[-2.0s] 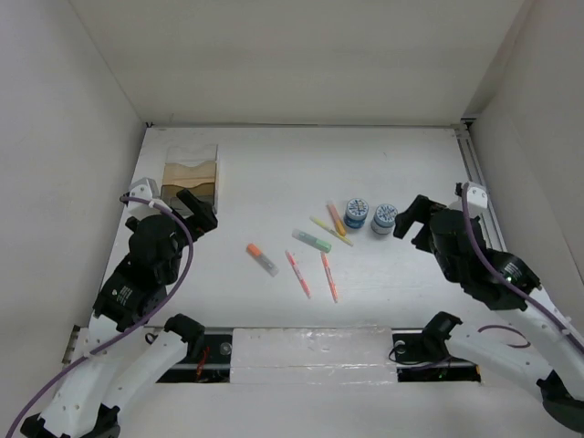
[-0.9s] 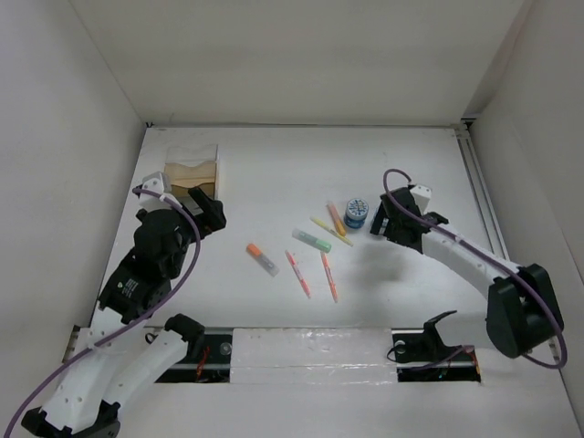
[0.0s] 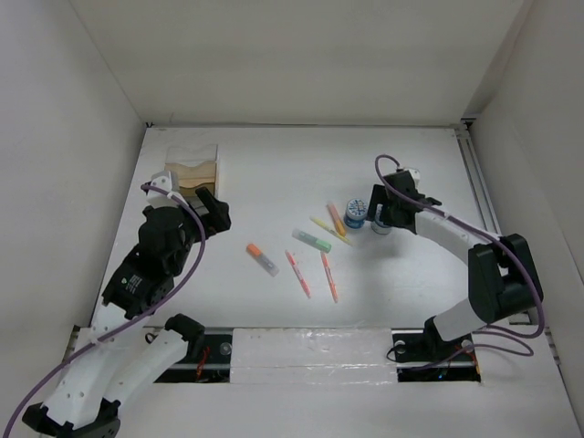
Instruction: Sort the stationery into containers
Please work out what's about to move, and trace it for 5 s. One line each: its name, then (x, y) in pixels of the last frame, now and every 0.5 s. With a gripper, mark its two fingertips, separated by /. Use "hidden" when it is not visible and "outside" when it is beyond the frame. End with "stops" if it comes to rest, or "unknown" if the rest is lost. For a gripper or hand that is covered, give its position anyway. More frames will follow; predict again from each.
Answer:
blue patterned-lid jar: (384, 219) (385, 219) (385, 218) (369, 207) (335, 181) (305, 166) (297, 173) (288, 180) (283, 183) stops
robot's left gripper: (192, 214)/(227, 204) (193, 214)/(229, 203) (194, 214)/(229, 203) (201, 212)/(236, 205) (240, 202)/(271, 206) (245, 173)/(277, 188) (268, 176)/(296, 196) (270, 176)/(297, 197) (270, 178)/(296, 199) (272, 182)/(292, 197) (272, 182)/(289, 196)
robot's right gripper: (374, 216)/(403, 222) (376, 215)/(398, 219) (376, 213)/(398, 217) (379, 207)/(402, 211) (328, 158)/(353, 157) (296, 164)/(319, 158) (284, 176)/(305, 168) (276, 186)/(294, 177) (271, 191)/(288, 183) (268, 191)/(283, 183) (267, 189)/(282, 181)

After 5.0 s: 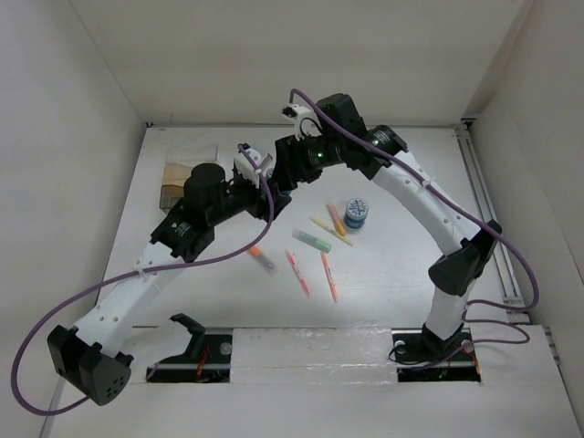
robot's left gripper: (272, 183)/(289, 196) (264, 179)/(283, 191) (232, 159)/(254, 161) (170, 122)/(190, 116) (157, 122)/(176, 119) (170, 128)/(188, 126) (172, 139)/(190, 138) (171, 143)/(189, 141) stops
robot's right gripper: (267, 189)/(282, 181) (272, 181)/(290, 172) (325, 170)/(348, 166) (317, 227)/(336, 219) (298, 254)/(314, 241) (291, 261)/(308, 249) stops

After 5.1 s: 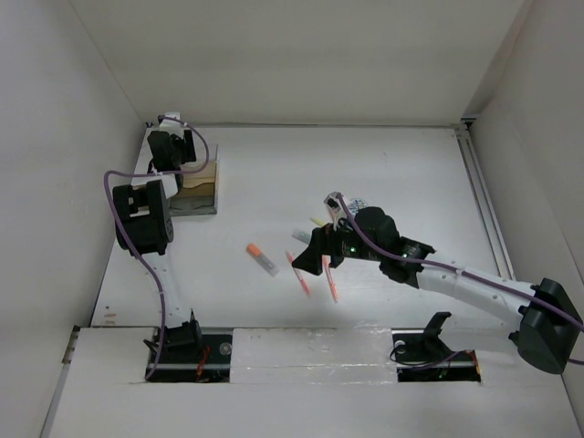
robot's left gripper: (171, 146)/(189, 145) (170, 145)/(188, 144) (169, 148)/(187, 148) (169, 150)/(187, 149) (168, 150)/(188, 150) (157, 139)/(188, 137) (155, 69)/(188, 65) (177, 158)/(203, 140) (183, 189)/(208, 170) stops
robot's right gripper: (292, 264)/(308, 251) (292, 264)/(308, 250) (293, 263)/(309, 249) (293, 262)/(309, 248) (294, 262)/(310, 248) (294, 262)/(310, 247) (310, 228)/(337, 225) (353, 205)/(384, 210) (354, 206)/(384, 207) (340, 206)/(367, 204) (345, 210)/(371, 208)

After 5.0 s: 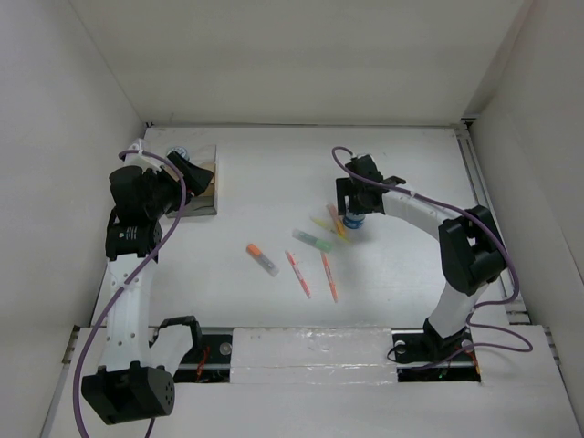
blue patterned-lid jar: (355, 214) (356, 214) (359, 207) (352, 167) (340, 172) (336, 170) (331, 179) (329, 183) (328, 184) (326, 185) hidden
robot's left gripper: (186, 188)/(211, 172) (187, 188)/(212, 172) (199, 186)/(224, 175) (254, 174)/(281, 179) (267, 157)/(297, 175) (304, 174)/(332, 201) (311, 176)/(336, 203) stops
robot's right gripper: (344, 210)/(370, 208) (347, 210)/(368, 208) (350, 206)/(372, 204) (346, 155)/(370, 152) (330, 169)/(352, 164) (325, 162)/(347, 156) (312, 181)/(331, 173) (311, 181)/(330, 173) (311, 182)/(330, 173) (304, 186)/(323, 178) (298, 192)/(316, 183)

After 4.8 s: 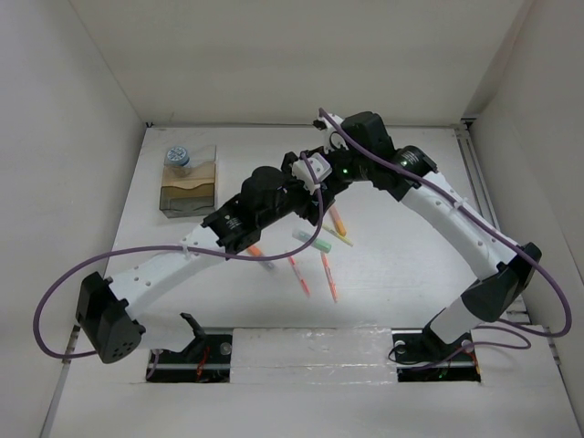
blue patterned-lid jar: hidden hidden (328, 183) (329, 180) (331, 179) (331, 185) (307, 171) (269, 140) hidden hidden hidden
robot's left gripper: (313, 176)/(334, 199) (315, 173)/(338, 199) (318, 173)/(341, 200) (320, 175)/(337, 195) (321, 174)/(337, 192) (319, 174)/(336, 192) (315, 179)/(331, 196) (270, 142)/(290, 148) (189, 99)/(211, 95) (190, 118)/(208, 115) (191, 127)/(209, 124)
robot's right gripper: (298, 193)/(316, 184) (302, 188)/(320, 179) (308, 182)/(327, 175) (313, 178)/(332, 171) (313, 177)/(332, 170) (310, 175)/(331, 167) (330, 154)/(354, 148) (375, 184)/(401, 180) (360, 215)/(383, 209) (326, 234)/(347, 228) (315, 238)/(337, 231)

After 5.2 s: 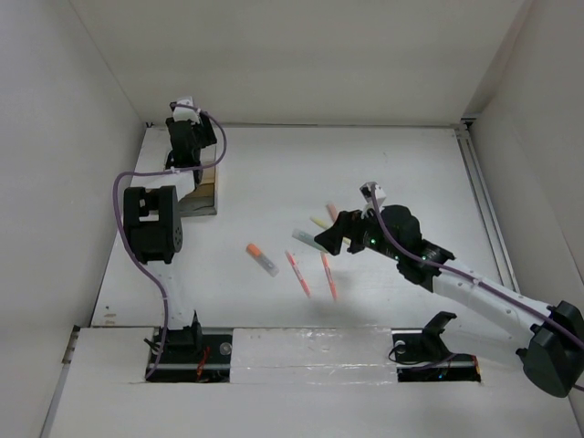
robot's left gripper: (190, 128)/(207, 125) (190, 133)/(208, 131) (191, 137)/(209, 135) (193, 142)/(210, 140) (194, 144)/(212, 142) (193, 148)/(211, 146) (194, 148)/(211, 146) (194, 148)/(212, 146) (192, 145)/(216, 142) (180, 128)/(211, 122) (161, 102)/(190, 80)
robot's right gripper: (314, 238)/(336, 231) (315, 237)/(336, 230) (315, 237)/(336, 230) (315, 237)/(336, 230) (315, 237)/(336, 230) (315, 237)/(336, 229) (315, 238)/(335, 230) (315, 238)/(335, 230) (314, 239)/(335, 230) (312, 240)/(333, 232) (311, 227)/(337, 216)

